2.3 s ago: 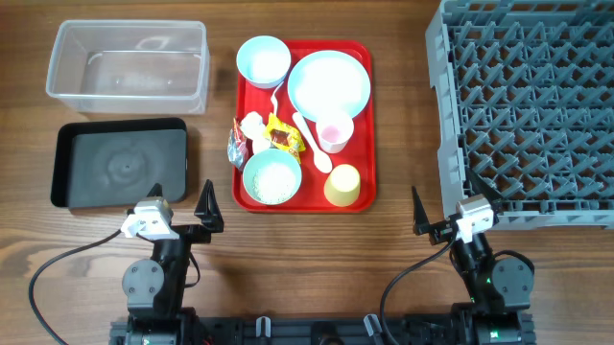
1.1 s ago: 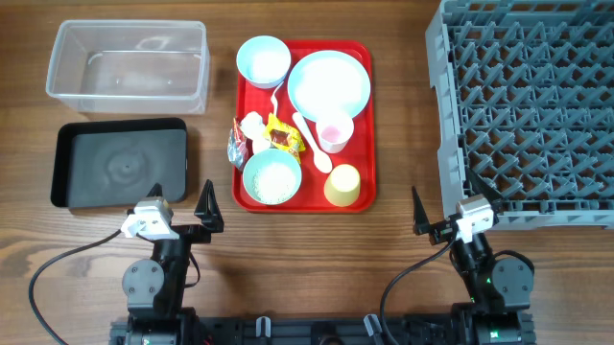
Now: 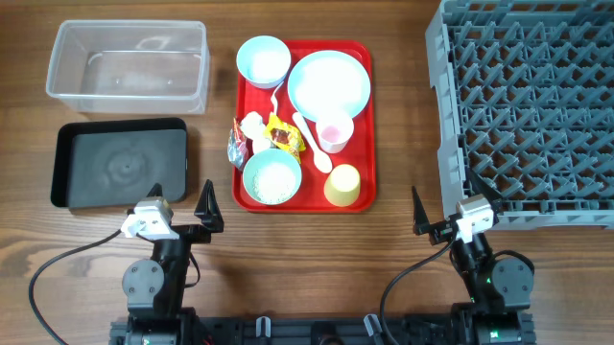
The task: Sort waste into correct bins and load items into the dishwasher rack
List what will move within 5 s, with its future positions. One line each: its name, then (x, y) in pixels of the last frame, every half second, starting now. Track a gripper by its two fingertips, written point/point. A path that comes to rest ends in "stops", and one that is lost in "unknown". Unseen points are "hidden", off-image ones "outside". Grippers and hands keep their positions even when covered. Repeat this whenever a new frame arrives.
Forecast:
robot's left gripper: (161, 184)/(208, 181) (161, 184)/(208, 181) (164, 184)/(210, 182) (163, 186)/(210, 183) (149, 174)/(201, 167) (170, 170)/(219, 157) (182, 181)/(227, 164) (184, 183)/(229, 166) (184, 174)/(229, 158) (185, 127)/(230, 115) (232, 124)/(272, 119)
robot's right gripper: (414, 187)/(466, 169) (414, 188)/(467, 168) (406, 192)/(457, 167) (408, 189)/(462, 159) (403, 162)/(452, 125) (401, 139)/(444, 108) (391, 108)/(429, 100) (393, 115)/(439, 112) (400, 107)/(450, 104) stops

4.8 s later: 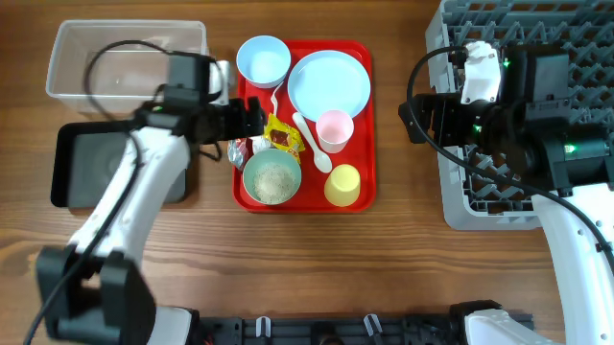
crumpled white napkin: (254, 130) hidden hidden hidden hidden hidden hidden (106, 70) stops
yellow snack wrapper: (284, 136) (288, 138) (292, 139) (296, 141) stops
robot's left gripper: (225, 123)/(265, 117) (232, 127)/(271, 122) (248, 135)/(285, 132) (262, 137)/(273, 136) (266, 129)/(266, 129) (220, 72)/(220, 72) (124, 46)/(158, 28) (144, 83)/(189, 64) (211, 151)/(254, 144) (223, 149)/(253, 143) (234, 149)/(244, 146)
robot's right gripper: (401, 110)/(450, 108) (399, 113)/(447, 111) (400, 116)/(443, 116) stops

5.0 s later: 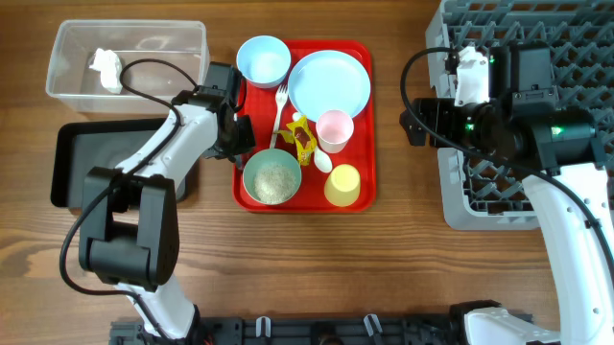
red and silver wrapper: (238, 144) (240, 142) (238, 117) hidden hidden (141, 81) stops
yellow snack wrapper: (299, 138) (299, 138) (299, 138) (299, 138) (299, 138) (299, 138) (299, 138) (299, 138) (301, 140) (299, 135) (294, 123)
robot's left gripper: (234, 149)/(244, 146) (240, 144)/(240, 144) (231, 111)/(231, 111) (153, 36)/(153, 36) (123, 61)/(162, 37) (190, 64)/(233, 52) (262, 126)/(300, 126) (277, 127)/(308, 126) (292, 126)/(310, 126) (303, 122)/(303, 122) (288, 85)/(289, 85)

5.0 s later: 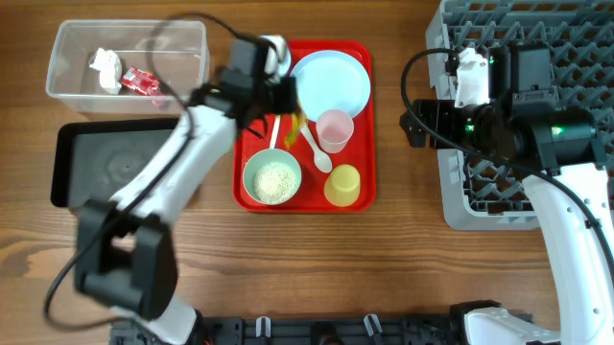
yellow snack wrapper: (294, 123) (168, 38) hidden hidden (116, 88) stops
green bowl: (272, 176) (272, 176) (272, 176) (272, 176) (272, 176) (272, 176) (271, 175) (271, 173) (248, 156) (149, 155) (119, 151)
white rice: (274, 183) (274, 183) (274, 183) (274, 183) (274, 183) (274, 183) (274, 182) (273, 181) (250, 165) (148, 165) (114, 161)
robot's left gripper: (288, 85)/(289, 85) (142, 4)/(142, 4) (121, 45)/(160, 21) (170, 94)/(208, 72) (243, 138)/(290, 135) (291, 176)/(323, 182) (297, 177)/(309, 178) (296, 177)/(296, 177) (269, 148)/(269, 148) (164, 132)/(164, 132) (128, 136)/(128, 136)

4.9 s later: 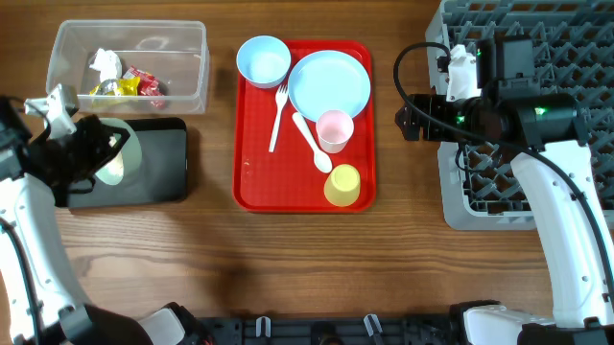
green bowl: (117, 151) (125, 150) (120, 146) (108, 145) (110, 143) (109, 144) (105, 145) (103, 148) (141, 139) (232, 121) hidden
white rice: (112, 161) (120, 163) (120, 169) (116, 185) stops
robot's left gripper: (128, 133)/(129, 133) (134, 139)/(134, 139) (129, 131)/(129, 131) (105, 138)/(105, 138) (104, 135)/(104, 135) (102, 136)/(102, 136) (97, 136)/(97, 136) (89, 139)/(89, 139) (124, 123)/(124, 123) (254, 125)/(254, 125) (286, 170)/(286, 170)

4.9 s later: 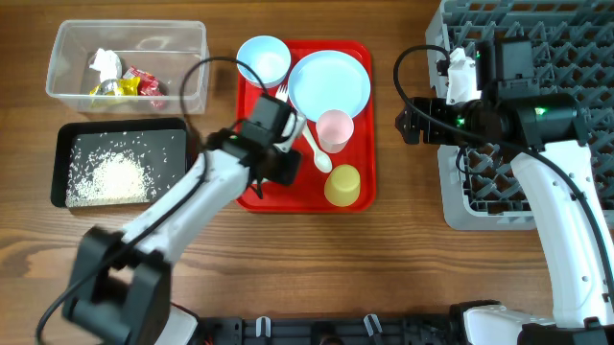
yellow cup: (342, 185) (342, 185) (342, 185) (342, 185) (342, 185) (342, 185) (342, 185) (342, 185) (343, 186) (349, 178) (401, 158)
robot's left gripper: (285, 165)/(285, 165) (281, 172)/(301, 182) (258, 136)/(304, 146) (188, 131)/(239, 124) (190, 136)/(239, 129) (167, 134)/(215, 120) stops
robot's right gripper: (398, 123)/(441, 125) (398, 123)/(441, 125) (396, 123)/(441, 125) (349, 114)/(393, 110) (348, 138)/(389, 137) (324, 175)/(367, 165) (325, 180)/(365, 172) (325, 182)/(360, 175) (329, 180)/(357, 175) (331, 171)/(360, 166) (391, 143)/(424, 146)

